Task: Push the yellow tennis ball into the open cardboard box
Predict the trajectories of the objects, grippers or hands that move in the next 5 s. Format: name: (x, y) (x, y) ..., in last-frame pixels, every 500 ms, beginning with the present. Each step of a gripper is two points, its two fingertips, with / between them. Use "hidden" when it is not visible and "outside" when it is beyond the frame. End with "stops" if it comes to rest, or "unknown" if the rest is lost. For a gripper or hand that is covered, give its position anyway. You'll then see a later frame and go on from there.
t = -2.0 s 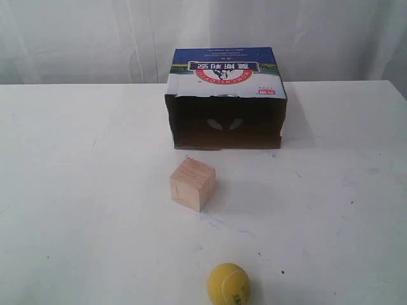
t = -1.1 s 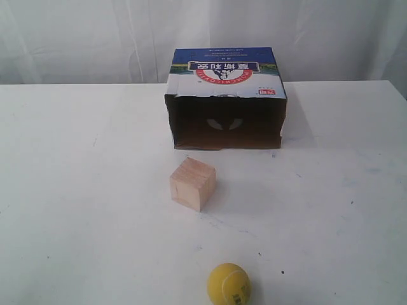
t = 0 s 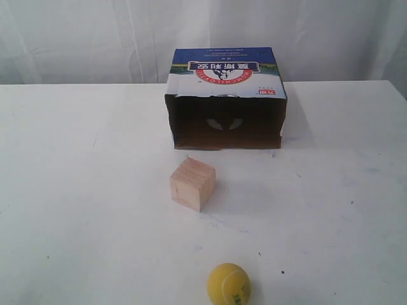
yellow tennis ball: (229, 285) (229, 285) (229, 285) (235, 280) (253, 267) (266, 248) (267, 233) (270, 228) (274, 219) (269, 208) (265, 199)
robot's right gripper: outside (251, 234)/(251, 234) (217, 286)/(217, 286) (223, 287)/(223, 287) (267, 226)/(267, 226) (274, 238)/(274, 238) (257, 230)/(257, 230) (269, 214)/(269, 214) (289, 198)/(289, 198) (264, 206)/(264, 206) (262, 197)/(262, 197)

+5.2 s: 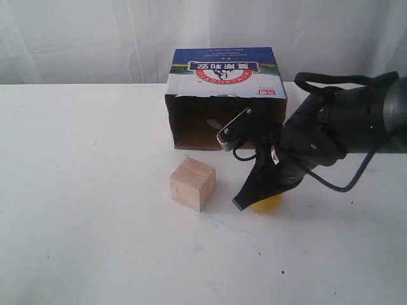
yellow tennis ball: (265, 196) (265, 186) (261, 173) (240, 149) (218, 125) (204, 106) (220, 106) (224, 105) (218, 103) (208, 100) (198, 97)
robot's right gripper: (261, 182)/(261, 182) (276, 170)/(276, 170) (269, 194)/(269, 194) (265, 105)/(265, 105) (292, 158)/(292, 158) (313, 193)/(313, 193) (385, 228)/(385, 228) (402, 242)/(402, 242) outside outside outside

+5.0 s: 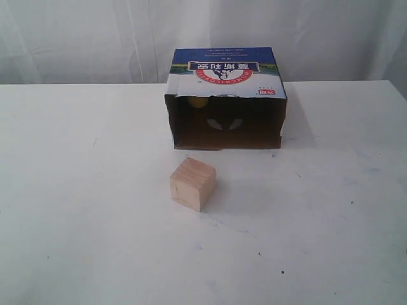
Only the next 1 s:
yellow tennis ball: (198, 97) (206, 94) (215, 91)

